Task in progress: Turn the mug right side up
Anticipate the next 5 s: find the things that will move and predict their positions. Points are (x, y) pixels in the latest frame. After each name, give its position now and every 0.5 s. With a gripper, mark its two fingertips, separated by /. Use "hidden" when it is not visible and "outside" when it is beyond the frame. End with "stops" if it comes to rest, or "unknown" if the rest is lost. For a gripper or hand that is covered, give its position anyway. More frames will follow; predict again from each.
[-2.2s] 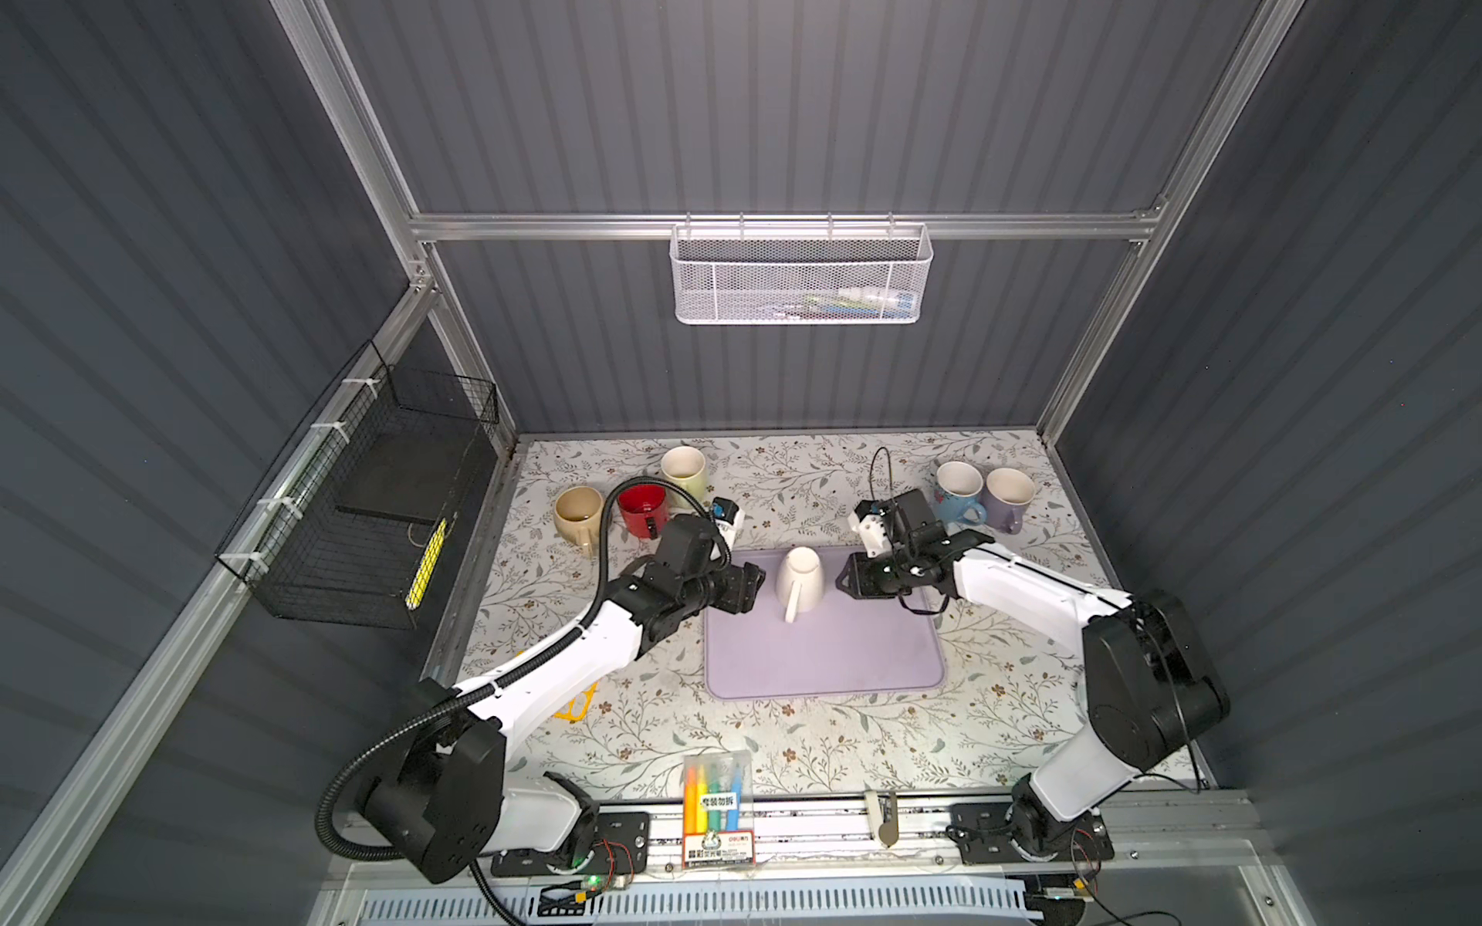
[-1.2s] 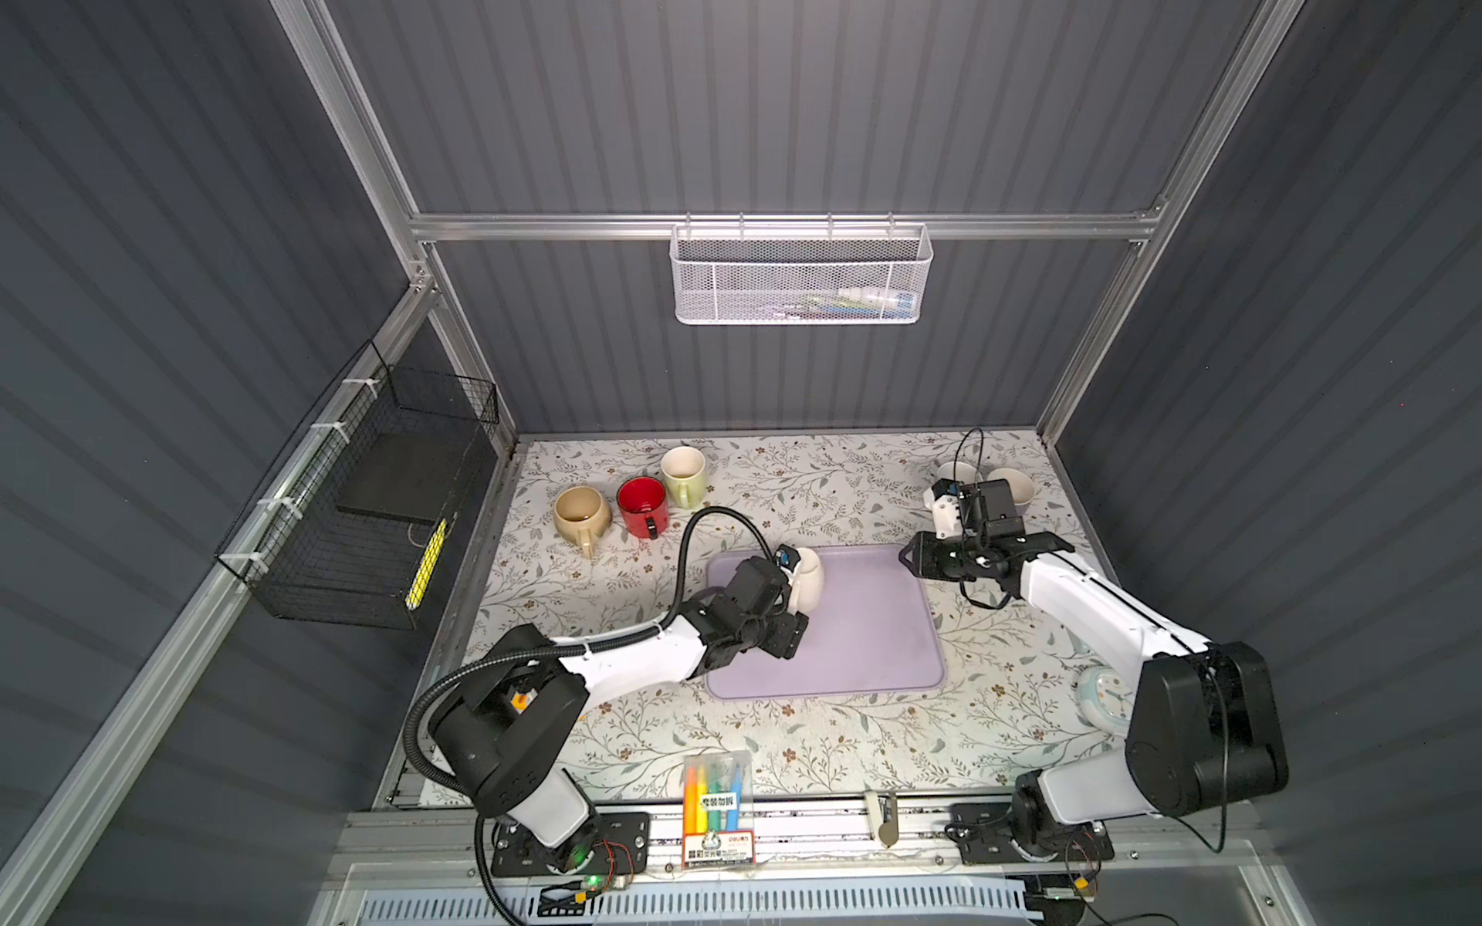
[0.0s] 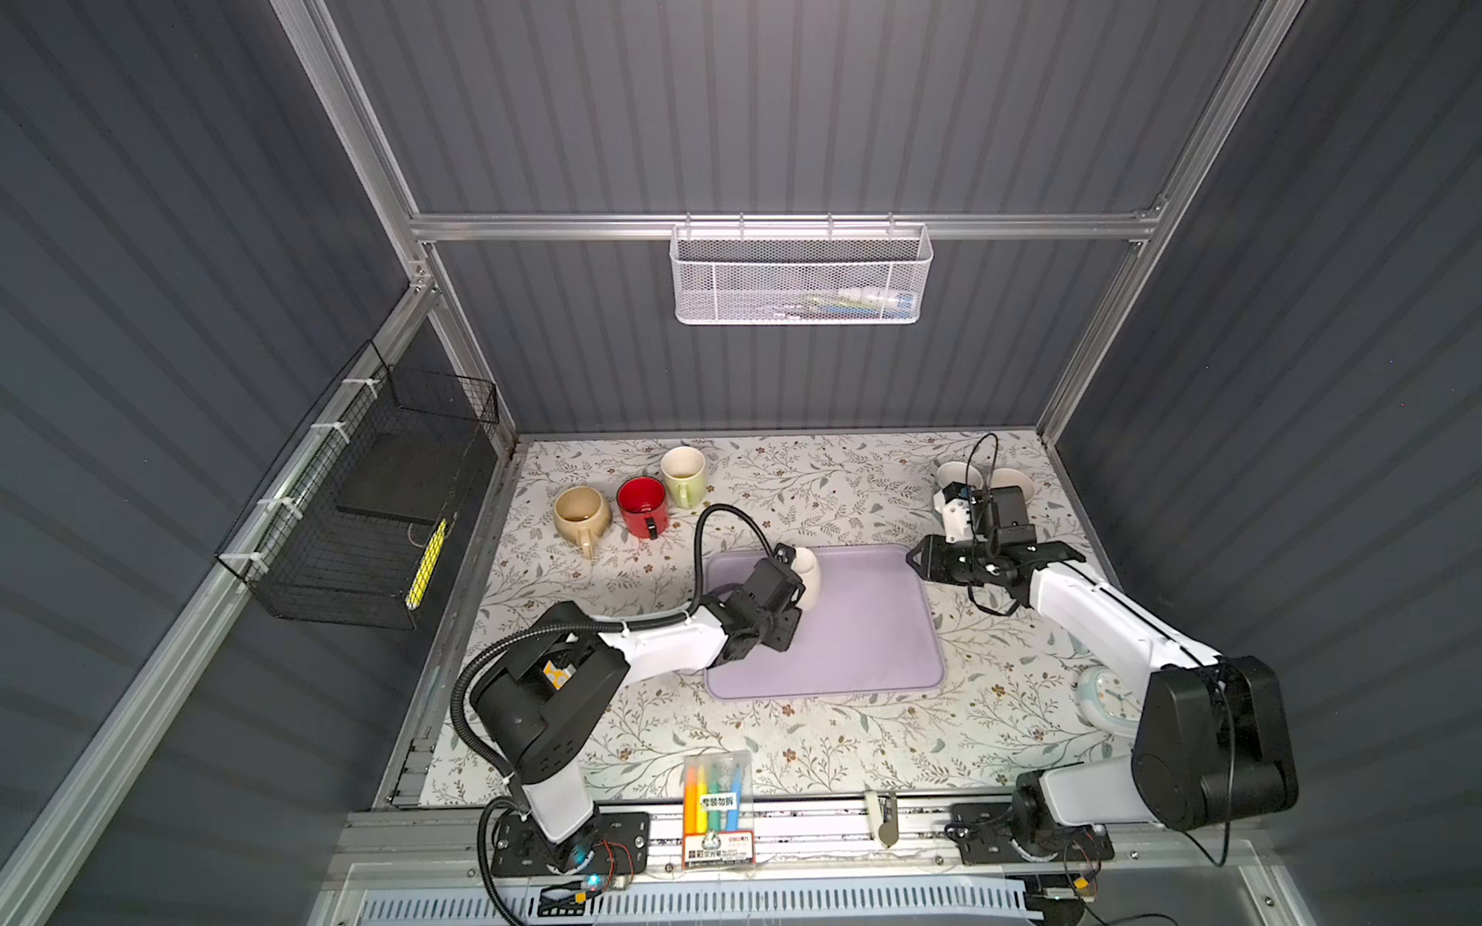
white mug: (801, 579) (801, 579) (800, 579) (799, 578) (800, 570) (786, 548) (792, 536) (793, 522) (797, 518) stops
robot's left gripper: (760, 604)/(792, 619) (765, 612)/(790, 624) (775, 610)/(788, 615) (778, 614)/(785, 617) (781, 605)/(788, 608) (777, 585)/(783, 586) (785, 571)/(790, 572) (794, 564)/(798, 565) (800, 559)/(804, 560) stops
robot's right gripper: (908, 554)/(921, 555) (907, 546)/(920, 548) (907, 547)/(920, 548) (907, 549)/(920, 551) (910, 557)/(923, 558) (910, 559)/(922, 561) (901, 559)/(912, 560) (882, 557)/(890, 556) (846, 549)/(852, 545) (820, 541)/(824, 537) (807, 530)/(810, 525)

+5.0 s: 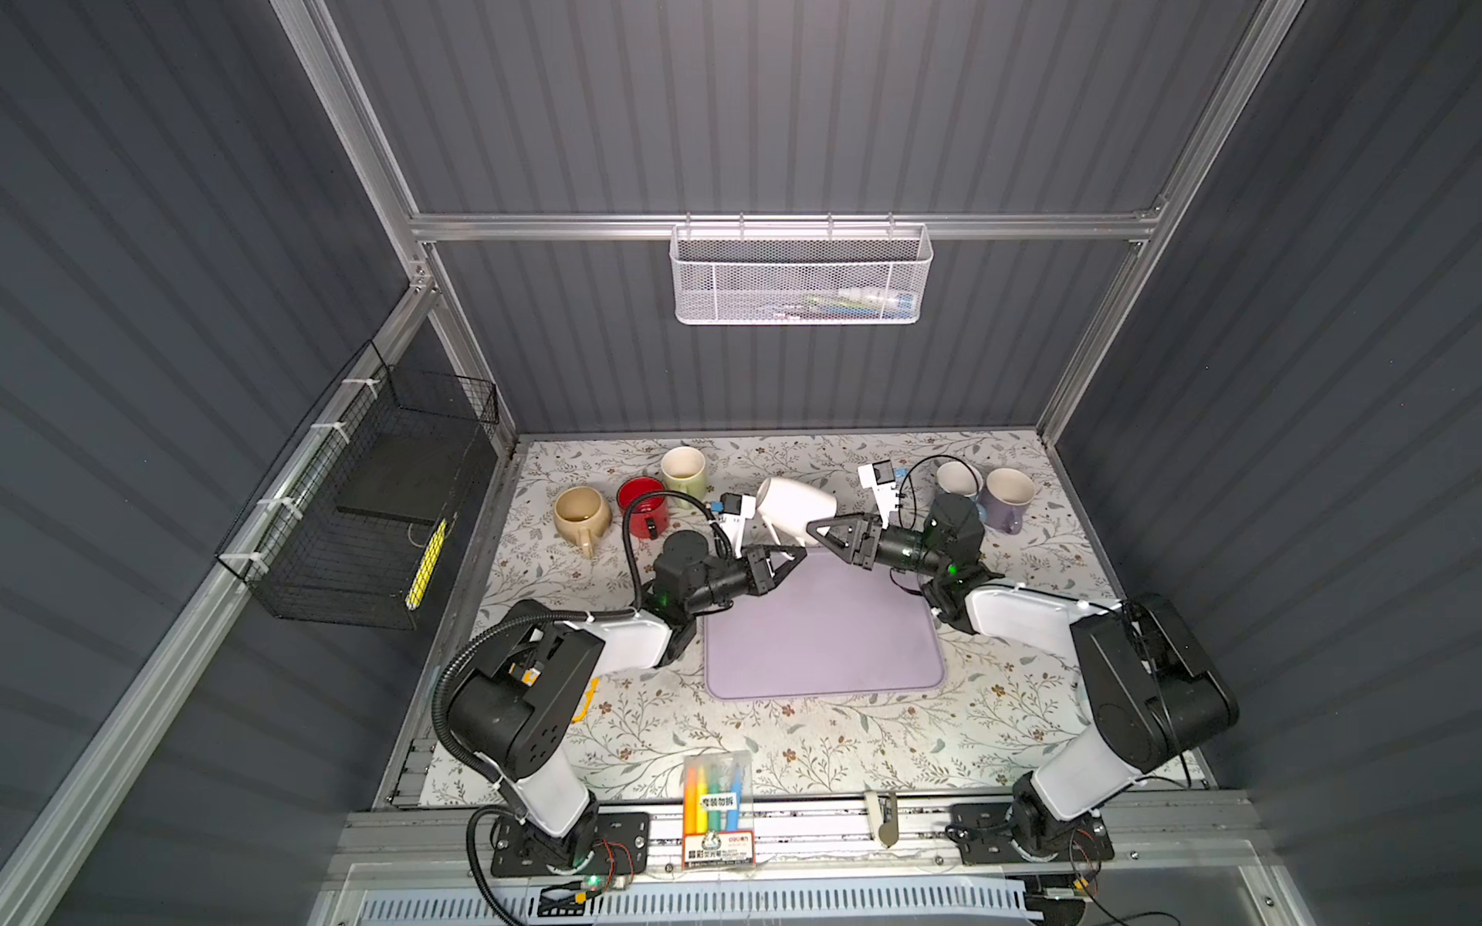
white mug: (794, 509) (794, 512) (792, 509) (791, 510) (791, 515) (793, 525) (799, 530) (808, 553) (822, 556) (855, 551) (873, 527)
robot's left gripper: (803, 552)/(806, 552) (803, 553)/(806, 552) (805, 551)/(807, 551) (804, 550)/(807, 549) (801, 554)/(809, 553) (794, 556)/(809, 556) (782, 560)/(801, 560) (756, 549)/(781, 553) (722, 541)/(754, 548) (706, 550)/(740, 559) (691, 558)/(728, 568)
robot's right gripper: (808, 531)/(812, 527) (805, 527)/(807, 524) (804, 522)/(805, 520) (801, 518)/(801, 517) (795, 525)/(795, 525) (799, 532)/(800, 531) (805, 535)/(806, 535) (810, 552)/(811, 552) (821, 552)/(823, 552) (847, 552)/(849, 552) (863, 535)/(865, 534)

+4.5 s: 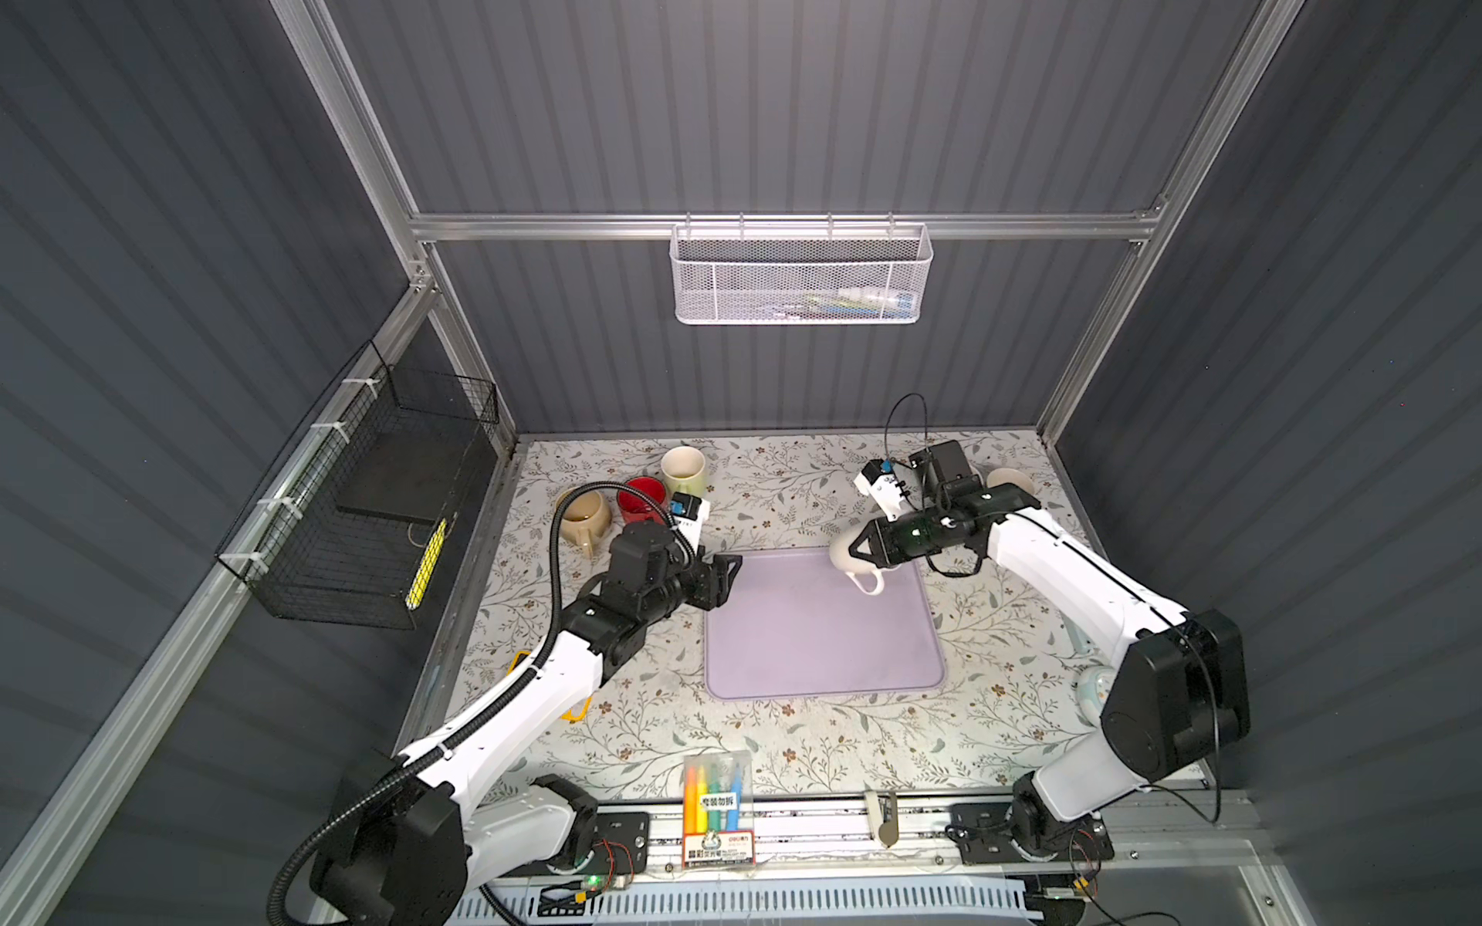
white mug: (857, 551) (874, 526) (888, 503) (894, 490) stops
robot's left gripper: (705, 550)/(739, 560) (689, 555)/(727, 566) (683, 559)/(721, 570) (678, 566)/(716, 577) (673, 571)/(711, 582) stops
robot's right gripper: (851, 549)/(853, 548) (864, 531)/(867, 530) (869, 509)/(872, 508) (875, 494)/(878, 493) (878, 494)/(880, 493) (878, 492)/(881, 491) (880, 494)/(883, 493) (879, 497)/(881, 496) (877, 495)/(881, 494) (874, 488)/(882, 484) (872, 485)/(876, 483)

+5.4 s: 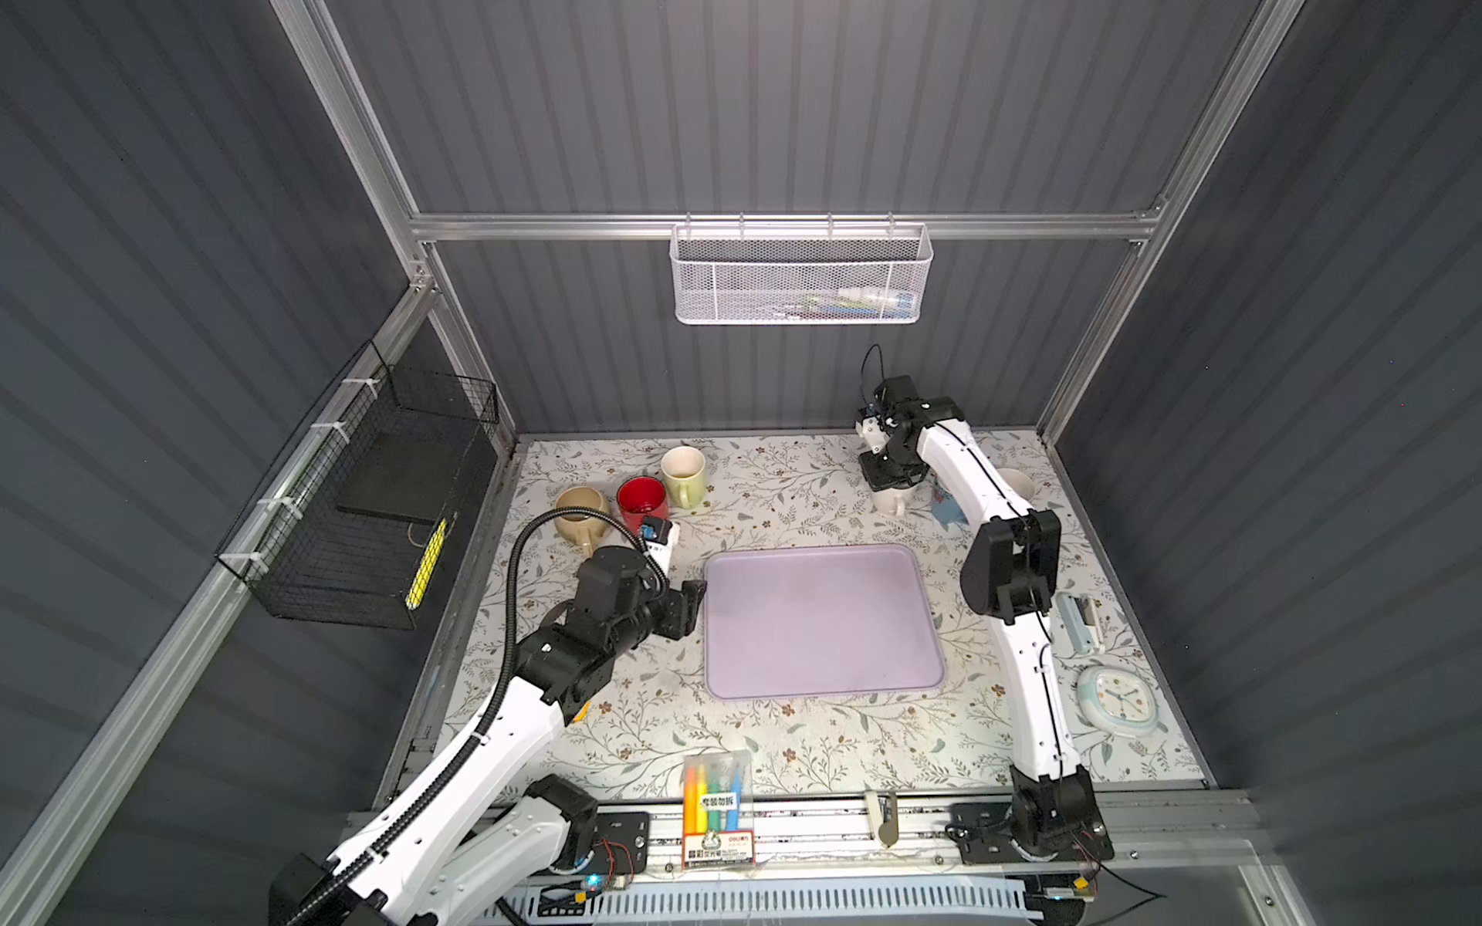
robot's left gripper: (666, 575)/(704, 585) (665, 575)/(704, 585) (665, 572)/(703, 582) (658, 561)/(700, 571) (652, 546)/(703, 555) (620, 547)/(682, 549) (580, 576)/(641, 569) (576, 587)/(633, 581) (574, 568)/(630, 563) stops
robot's right gripper: (874, 483)/(878, 482) (872, 480)/(884, 476) (870, 470)/(886, 466) (877, 462)/(903, 454) (897, 475)/(936, 466) (952, 500)/(1005, 498) (1000, 551)/(1056, 563) (999, 545)/(1053, 559) (980, 542)/(1035, 552) stops

